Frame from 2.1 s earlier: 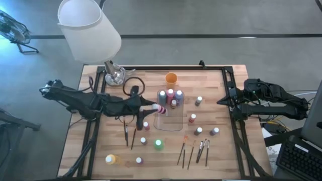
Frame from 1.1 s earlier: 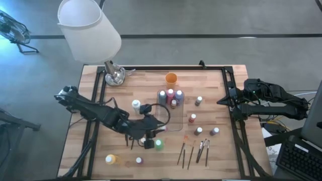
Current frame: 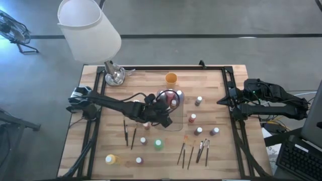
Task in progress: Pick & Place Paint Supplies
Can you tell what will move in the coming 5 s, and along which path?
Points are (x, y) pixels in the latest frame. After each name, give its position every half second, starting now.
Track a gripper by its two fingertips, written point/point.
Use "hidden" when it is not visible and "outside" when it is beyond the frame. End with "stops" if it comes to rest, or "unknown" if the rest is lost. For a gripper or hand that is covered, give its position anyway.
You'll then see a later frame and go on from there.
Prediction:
robot's left gripper: (166, 104)/(169, 108) (165, 101)/(168, 104) (166, 100)/(169, 103) (166, 101)/(169, 103) (167, 101)/(170, 104) (167, 100)/(170, 103) (166, 99)/(170, 102) (168, 97)/(173, 102) (162, 100)/(165, 107) (149, 119)/(149, 129) (142, 132)/(139, 142)

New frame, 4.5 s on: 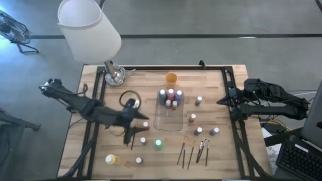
robot's left gripper: (149, 119)/(149, 129) (142, 132)/(139, 142) (140, 131)/(137, 141) (138, 130)/(137, 140) (139, 129)/(139, 138) (140, 122)/(141, 130) (140, 121)/(141, 128) (142, 121)/(143, 129) (144, 121)/(146, 128) stops

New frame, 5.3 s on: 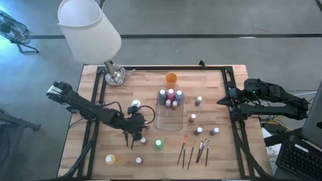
small red paint bottle: (146, 126) (147, 126) (149, 124) (151, 117) (157, 107) (162, 104) (164, 105) (164, 107) (162, 107) stops
robot's left gripper: (146, 121)/(147, 125) (146, 121)/(147, 125) (147, 120)/(148, 124) (151, 112)/(152, 117) (156, 103)/(157, 108) (160, 99)/(162, 103) (164, 101)/(166, 105) (164, 102)/(167, 106) (159, 101)/(161, 104) stops

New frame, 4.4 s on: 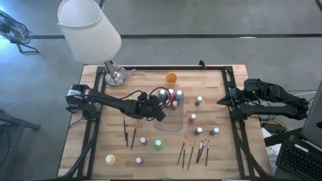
robot's left gripper: (158, 101)/(161, 104) (160, 101)/(162, 104) (162, 101)/(164, 104) (162, 100)/(165, 104) (162, 100)/(166, 105) (166, 98)/(169, 103) (163, 94)/(167, 100) (157, 93)/(160, 99) (149, 99)/(151, 106) (134, 103)/(136, 109) (131, 99)/(136, 105)

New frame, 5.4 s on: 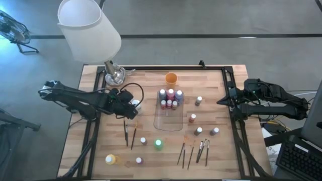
large white paint bottle: (137, 107) (137, 107) (137, 107) (137, 107) (137, 107) (138, 106) (142, 102) (148, 101) (156, 105) (166, 111) (175, 111)
robot's left gripper: (128, 97)/(135, 104) (131, 98)/(137, 104) (132, 99)/(138, 105) (133, 99)/(139, 105) (134, 100)/(137, 103) (136, 100)/(138, 103) (140, 96)/(142, 100) (144, 92)/(146, 96) (151, 96)/(153, 100) (162, 103)/(163, 108) (174, 105)/(175, 110)

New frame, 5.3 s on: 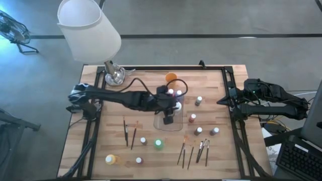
robot's left gripper: (177, 102)/(178, 107) (178, 102)/(179, 106) (179, 103)/(180, 107) (179, 101)/(180, 105) (178, 100)/(180, 105) (177, 98)/(179, 105) (170, 102)/(171, 109) (153, 135)/(152, 144) (152, 145)/(150, 155) (157, 140)/(157, 148) (156, 134)/(157, 144)

